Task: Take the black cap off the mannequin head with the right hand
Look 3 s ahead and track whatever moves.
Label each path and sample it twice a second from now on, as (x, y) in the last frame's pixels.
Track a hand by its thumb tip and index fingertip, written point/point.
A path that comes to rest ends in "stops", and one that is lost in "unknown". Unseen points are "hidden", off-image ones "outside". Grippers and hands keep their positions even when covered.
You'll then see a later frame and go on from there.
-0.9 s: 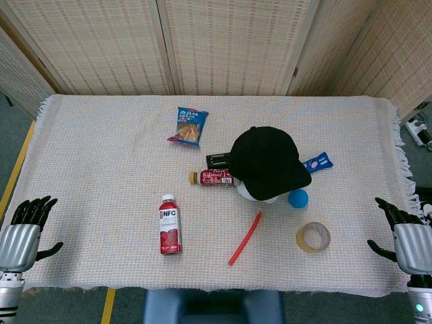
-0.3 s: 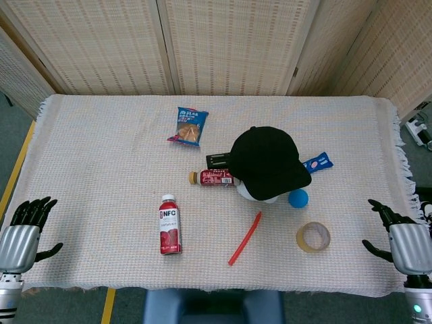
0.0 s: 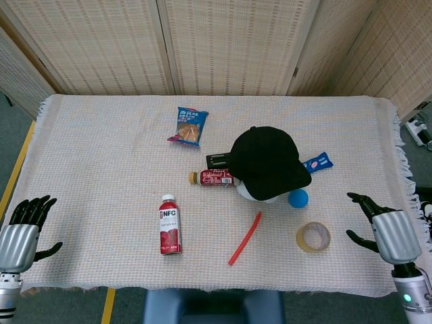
black cap: (268, 163) (268, 163) (267, 164) (267, 161) (277, 144) (310, 142) (324, 152)
right robot hand: (347, 232)/(348, 194) (310, 207)/(308, 170) (278, 198)/(271, 172) (274, 190)/(268, 168) (284, 174)/(281, 152) (314, 168)/(311, 145) (324, 174)/(320, 153)

